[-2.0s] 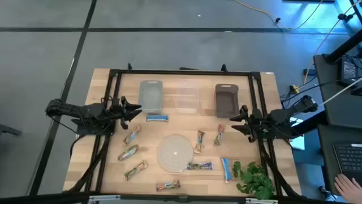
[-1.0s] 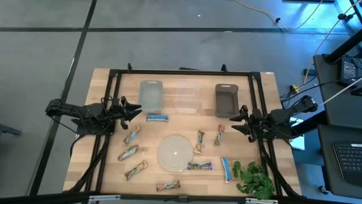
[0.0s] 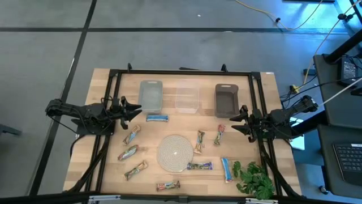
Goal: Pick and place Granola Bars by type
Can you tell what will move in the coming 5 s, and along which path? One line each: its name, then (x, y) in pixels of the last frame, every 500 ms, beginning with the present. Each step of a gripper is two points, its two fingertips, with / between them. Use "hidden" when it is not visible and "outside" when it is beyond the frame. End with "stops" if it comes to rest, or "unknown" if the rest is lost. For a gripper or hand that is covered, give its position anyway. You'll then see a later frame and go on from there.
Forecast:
robot's left gripper: (142, 106)/(142, 110) (142, 106)/(142, 110) (142, 106)/(142, 110) (142, 106)/(142, 110) (140, 102)/(141, 106) stops
robot's right gripper: (231, 126)/(230, 120) (231, 126)/(230, 120) (232, 125)/(230, 119) (231, 114)/(231, 109) (221, 122)/(226, 121) (217, 134)/(224, 134) (217, 133)/(223, 133) (216, 133)/(223, 133) (215, 133)/(223, 133) stops

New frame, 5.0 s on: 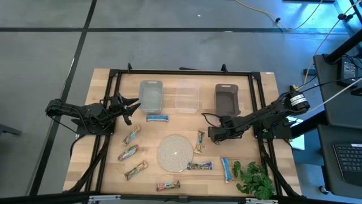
red and green granola bar: (219, 134) (222, 135) (223, 135) (219, 130) (218, 113) (223, 99) (224, 101) stops
robot's right gripper: (215, 134)/(225, 135) (220, 135)/(225, 135) (221, 136)/(225, 136) (213, 136)/(215, 136) (215, 107)/(216, 107) (226, 97)/(228, 98) (226, 100)/(228, 100) (224, 102)/(226, 102) (222, 100)/(228, 100) (207, 109)/(213, 108) (195, 133)/(201, 131)

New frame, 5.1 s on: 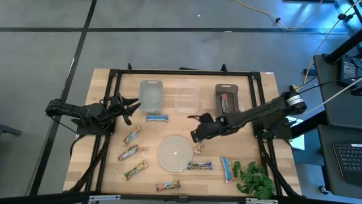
tan granola bar: (199, 142) (199, 142) (199, 142) (201, 142) (202, 141) (196, 128) (188, 106) (187, 96) (187, 96) stops
robot's right gripper: (196, 135)/(201, 133) (195, 142)/(205, 140) (196, 142)/(205, 140) (200, 141)/(205, 140) (202, 141)/(204, 140) (192, 132)/(194, 131) (186, 91)/(189, 90) (186, 90)/(188, 89) (185, 95)/(187, 94) stops

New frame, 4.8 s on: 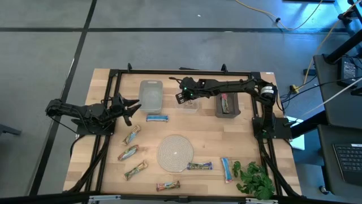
blue granola bar: (157, 118) (157, 118) (157, 118) (157, 118) (157, 118) (157, 118) (157, 118) (157, 118) (157, 118) (156, 118) (154, 110)
robot's left gripper: (140, 101)/(141, 105) (139, 99)/(141, 103) (140, 101)/(141, 105) (140, 101)/(142, 108) (141, 100)/(141, 108) (157, 103)/(159, 113) (170, 112)/(169, 121) (167, 114)/(166, 121) (166, 117)/(165, 123) (165, 119)/(165, 123) (167, 109)/(167, 112)
robot's right gripper: (184, 96)/(187, 95) (183, 95)/(187, 93) (198, 103)/(201, 100) (217, 100)/(220, 97) (225, 98)/(227, 95) (225, 97)/(227, 95) (224, 99)/(226, 96) (220, 103)/(223, 100) stops

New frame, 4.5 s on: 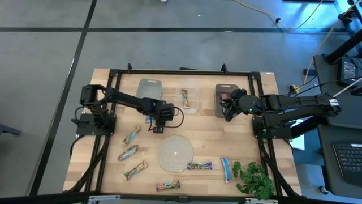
blue granola bar: (156, 118) (154, 110) (151, 101) (149, 94) stops
robot's left gripper: (165, 119)/(165, 123) (167, 109)/(167, 112) (157, 84)/(160, 86) (151, 88)/(154, 90) (150, 88)/(153, 90) (150, 87)/(155, 90) (128, 84)/(133, 89) (126, 98)/(130, 102) (132, 101)/(137, 105) (131, 101)/(135, 105) (142, 108)/(145, 113)

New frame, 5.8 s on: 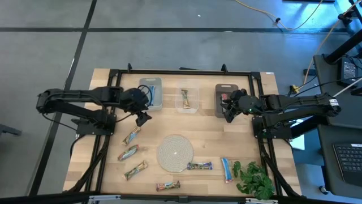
robot's left gripper: (148, 110)/(152, 118) (149, 111)/(153, 119) (150, 111)/(153, 120) (157, 113)/(158, 123) (157, 115)/(158, 126) stops
robot's right gripper: (220, 104)/(223, 101) (218, 109)/(221, 105) (214, 121)/(220, 114) (216, 153)/(226, 147) (219, 165)/(230, 159) (217, 166)/(227, 161) (220, 164)/(229, 161) (222, 163)/(230, 161) (223, 165)/(230, 161) (220, 167)/(229, 166) (219, 167)/(227, 167)

